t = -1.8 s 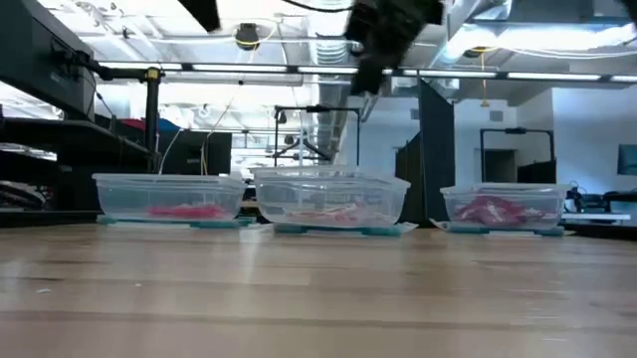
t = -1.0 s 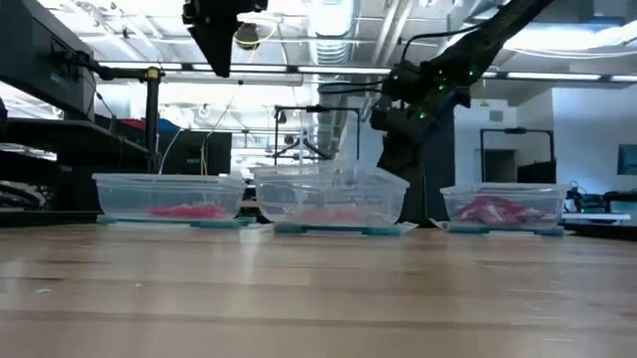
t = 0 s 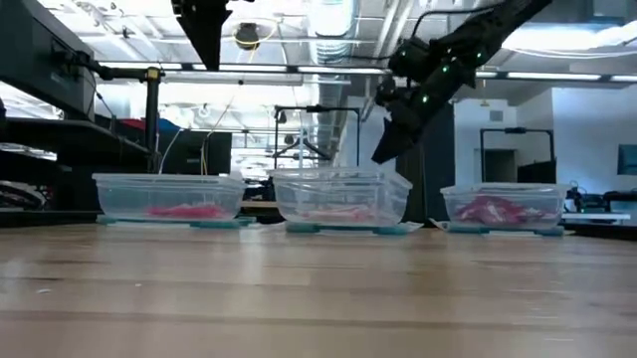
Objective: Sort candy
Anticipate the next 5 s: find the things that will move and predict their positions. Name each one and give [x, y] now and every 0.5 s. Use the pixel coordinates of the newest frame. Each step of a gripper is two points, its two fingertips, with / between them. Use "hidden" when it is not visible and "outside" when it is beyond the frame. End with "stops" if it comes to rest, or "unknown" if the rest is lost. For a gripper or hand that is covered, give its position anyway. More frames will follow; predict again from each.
clear container of Smarties candy: [340, 197] [339, 198] [398, 171] [503, 186] [498, 199] stops
clear lid with teal seal: [345, 228] [343, 229] [366, 229] [366, 229] [366, 229] [366, 229] [366, 229] [330, 225] [310, 190] [319, 144] [334, 97]
left gripper: [211, 71]/[218, 71] [214, 71]/[220, 71] [218, 71]/[224, 70] [236, 66]/[244, 65] [257, 69]/[265, 66] [282, 145]/[290, 138] [307, 221]/[315, 211] [315, 234]/[320, 228] [319, 160]/[324, 155] [304, 93]/[310, 88] [284, 33]/[290, 27]
right gripper: [372, 159]/[379, 163] [382, 195]/[391, 198] [425, 159]/[436, 161] [478, 164]/[493, 167] [470, 142]/[488, 144] [473, 163]/[488, 165] [475, 183]/[488, 186] [474, 187]/[486, 190] [457, 145]/[469, 148] [448, 112]/[457, 116] [443, 84]/[448, 89]

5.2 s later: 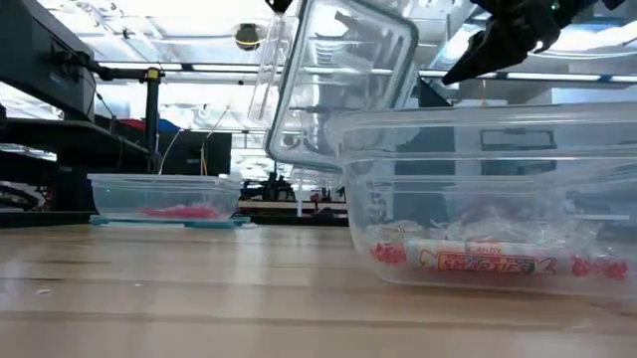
clear container of Smarties candy: [501, 200] [501, 200] [508, 200] [517, 201] [521, 199] [521, 198] [506, 205] [425, 203] [369, 203] [360, 203] [360, 203]
clear lid with teal seal: [339, 82] [334, 35] [219, 124] [88, 242] [78, 242] stops
left gripper: [279, 13]/[285, 8] outside outside outside [228, 60]/[257, 51] [226, 58]/[254, 48] [223, 59]/[252, 49] [221, 57]/[250, 43] [218, 57]/[250, 47] [213, 91]/[240, 78] [213, 177]/[224, 169]
right gripper: [441, 80]/[446, 85] [422, 60]/[427, 65] [406, 74]/[414, 79] [442, 80]/[451, 98] [456, 118]/[474, 148] [454, 167]/[472, 179] [470, 212]/[483, 216] [474, 220]/[486, 223] [449, 203]/[469, 209] [423, 182]/[451, 190] [435, 203]/[460, 209]

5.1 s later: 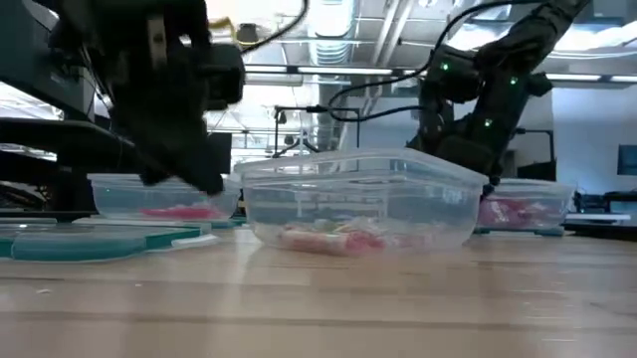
clear container of Smarties candy: [360, 203] [379, 203] [365, 205] [364, 206] [364, 206] [364, 206] [364, 206] [360, 206] [348, 206] [336, 206] [336, 206]
clear lid with teal seal: [78, 242] [78, 242] [78, 242] [78, 242] [77, 242] [79, 245] [79, 253] [70, 258] stops
left gripper: [213, 195]/[221, 187] [251, 207]/[260, 201] [228, 199]/[235, 194] [174, 179]/[183, 175] [136, 206]/[151, 203] [136, 229]/[152, 225] [130, 214]/[140, 211] [86, 195]/[95, 188] [43, 207]/[47, 196] [0, 219]/[0, 204] [0, 214]/[0, 199]
right gripper: [438, 207]/[462, 213] [426, 213]/[446, 218] [474, 212]/[485, 215] [483, 205]/[491, 208] [478, 220]/[488, 224] [479, 238]/[492, 243] [477, 236]/[489, 240] [473, 200]/[493, 212] [460, 118]/[503, 153] [448, 36]/[514, 93] [365, 181]/[376, 197]

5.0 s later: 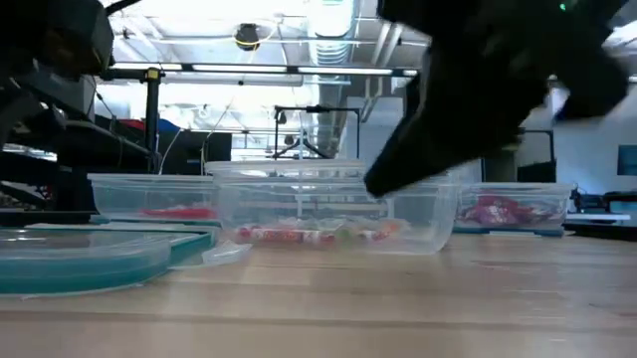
clear lid with teal seal: [70, 258] [70, 258] [100, 272] [130, 275] [157, 232] [184, 189] [245, 138] [306, 86] [366, 35] [382, 32] [398, 30]
left gripper: [0, 214]/[0, 199] [0, 214]/[0, 199] [7, 237]/[23, 228] [17, 254]/[46, 248] [41, 244]/[67, 238] [65, 235]/[88, 227] [100, 174]/[118, 167] [135, 113]/[149, 108] [170, 53]/[180, 49] [199, 53]/[209, 39] [227, 54]/[237, 29]
right gripper: [365, 181]/[376, 197] [338, 139]/[358, 172] [326, 194]/[362, 217] [321, 228]/[366, 242] [348, 177]/[374, 191] [374, 127]/[381, 139] outside outside outside outside outside

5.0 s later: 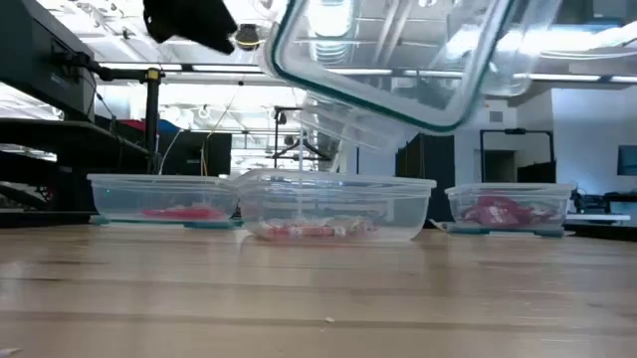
clear lid with teal seal: [398, 30] [417, 33] [433, 34] [435, 30] [422, 24] [351, 46] [304, 99] [313, 100] [308, 86] [311, 84] [313, 87]
left gripper: [227, 54]/[237, 29] [217, 35]/[226, 20] [212, 21]/[220, 15] [238, 33]/[246, 27] [252, 48]/[260, 41] [248, 52]/[257, 46] [254, 66]/[261, 62] [269, 62]/[276, 58] [265, 49]/[271, 46] [267, 47]/[273, 44] [271, 50]/[277, 47]
right gripper: outside outside outside outside outside outside [484, 24]/[490, 30] [480, 91]/[487, 97] [431, 78]/[437, 84] [391, 42]/[396, 50] [381, 19]/[388, 25]

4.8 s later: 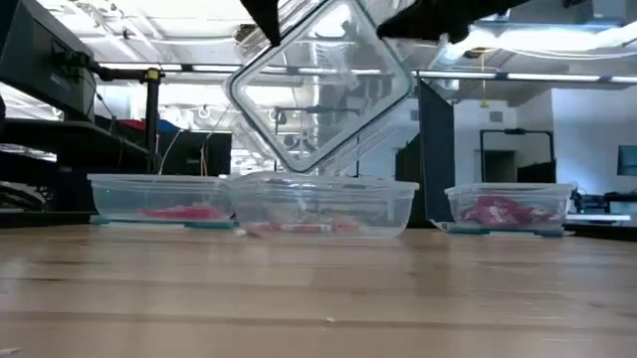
clear container of Smarties candy: [321, 207] [321, 207] [319, 208] [318, 208] [318, 208] [318, 208] [318, 208] [318, 208] [318, 208] [318, 208] [375, 204]
clear lid with teal seal: [320, 84] [303, 92] [318, 113] [324, 121] [324, 120] [324, 119] [334, 83] [352, 54] [363, 68] [363, 70] [358, 76]
left gripper: [274, 47]/[280, 44] [267, 55]/[273, 52] [268, 84]/[277, 79] [268, 93]/[277, 88] [266, 90]/[274, 85] [264, 87]/[271, 83] [260, 79]/[273, 74] [312, 91]/[330, 79] [327, 169]/[346, 164] [331, 215]/[336, 210] [304, 215]/[313, 211]
right gripper: [376, 30]/[381, 38] [389, 2]/[398, 7] [411, 40]/[418, 46] [414, 60]/[420, 67] [405, 68]/[410, 77] [395, 76]/[400, 86] [395, 54]/[400, 63] [406, 31]/[411, 38] [412, 41]/[417, 48] stops

